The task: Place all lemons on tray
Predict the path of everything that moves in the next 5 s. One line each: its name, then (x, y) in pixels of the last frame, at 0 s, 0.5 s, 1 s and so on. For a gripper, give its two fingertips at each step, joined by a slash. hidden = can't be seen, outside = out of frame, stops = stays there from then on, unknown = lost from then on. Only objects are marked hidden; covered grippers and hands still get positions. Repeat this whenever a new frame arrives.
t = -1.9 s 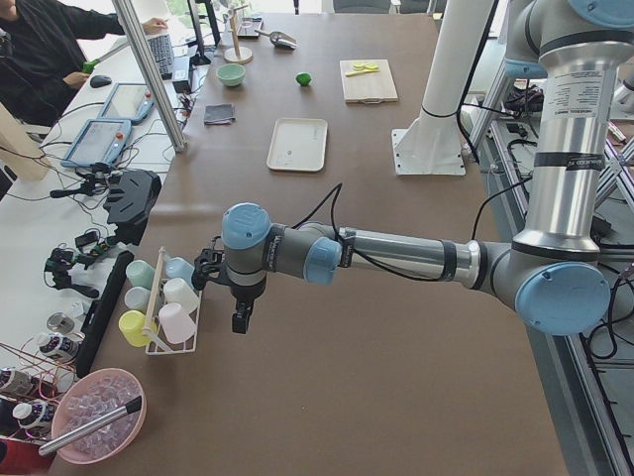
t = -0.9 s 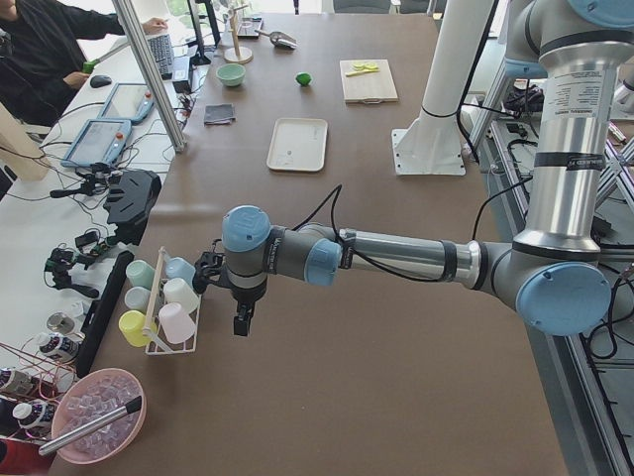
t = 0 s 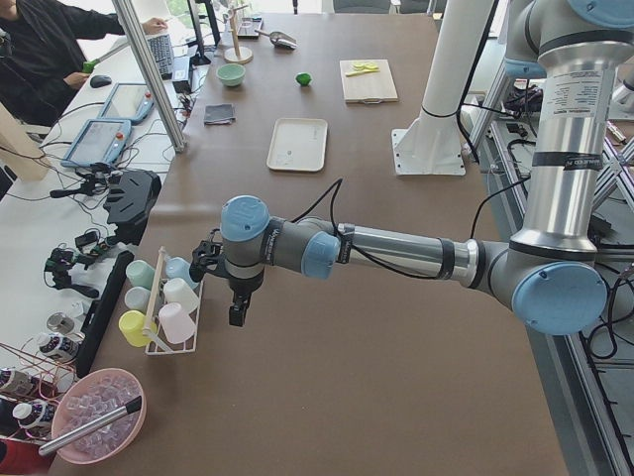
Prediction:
green lime: (303, 79) (303, 79) (303, 79) (303, 79) (303, 79) (303, 79) (303, 79) (303, 79) (302, 79) (297, 75) (293, 71)
robot's left gripper: (240, 322)/(250, 288) (239, 324)/(250, 291) (238, 322)/(249, 289) (231, 316)/(243, 283) (230, 322)/(242, 289) (228, 328)/(241, 295) (228, 328)/(240, 295) (228, 328)/(241, 295) (229, 326)/(241, 293) (220, 308)/(232, 275) (225, 270)/(235, 241)
robot's right gripper: (294, 16)/(294, 8) (293, 16)/(293, 8) (289, 17)/(286, 8) (289, 30)/(284, 20) (289, 50)/(287, 42) (295, 67)/(293, 59) (300, 78)/(298, 69) (303, 82)/(300, 73) (304, 87)/(301, 79) (299, 84)/(297, 78) (294, 77)/(293, 73)

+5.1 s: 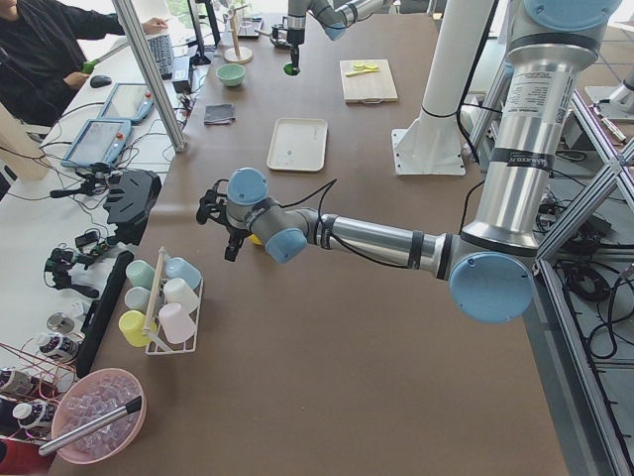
green lime: (291, 69) (289, 71) (290, 76) (291, 82) (293, 88) (294, 92) (294, 93) (295, 97) (296, 102) hidden hidden
yellow lemon: (259, 234) (259, 234) (259, 234) (258, 234) (258, 235) (256, 228) (251, 210) (253, 186) (269, 161) (281, 156) (292, 152)
robot's left gripper: (230, 260)/(241, 232) (236, 228)/(250, 206) (241, 231)/(257, 213) (244, 238)/(258, 220) (247, 244)/(260, 226) (249, 244)/(261, 226) (246, 233)/(255, 218) (246, 188)/(252, 172) (276, 160)/(279, 145) (288, 156)/(290, 143) (291, 157)/(293, 143)
robot's right gripper: (292, 77)/(291, 73) (290, 79)/(290, 75) (289, 84)/(289, 80) (290, 89)/(290, 85) (293, 96)/(292, 92) (294, 101)/(294, 96) (294, 102)/(294, 97) (295, 106)/(294, 100) (293, 118)/(292, 112) (291, 126)/(291, 120) (297, 132)/(297, 125)

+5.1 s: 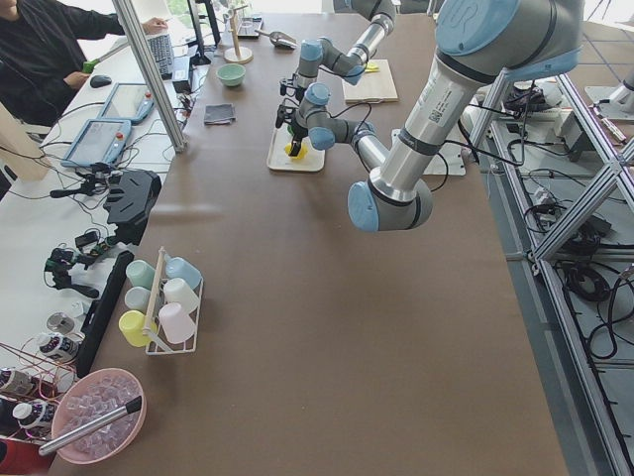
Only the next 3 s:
robot's left gripper: (290, 156)/(293, 139) (272, 145)/(277, 126) (240, 163)/(251, 145) (234, 215)/(246, 195) (222, 277)/(239, 251) (228, 327)/(243, 295) (241, 332)/(251, 297)
robot's right gripper: (297, 132)/(298, 124) (289, 121)/(290, 111) (281, 84)/(278, 75) (279, 65)/(276, 54) (288, 35)/(284, 24) (305, 18)/(303, 9) (313, 17)/(311, 9)

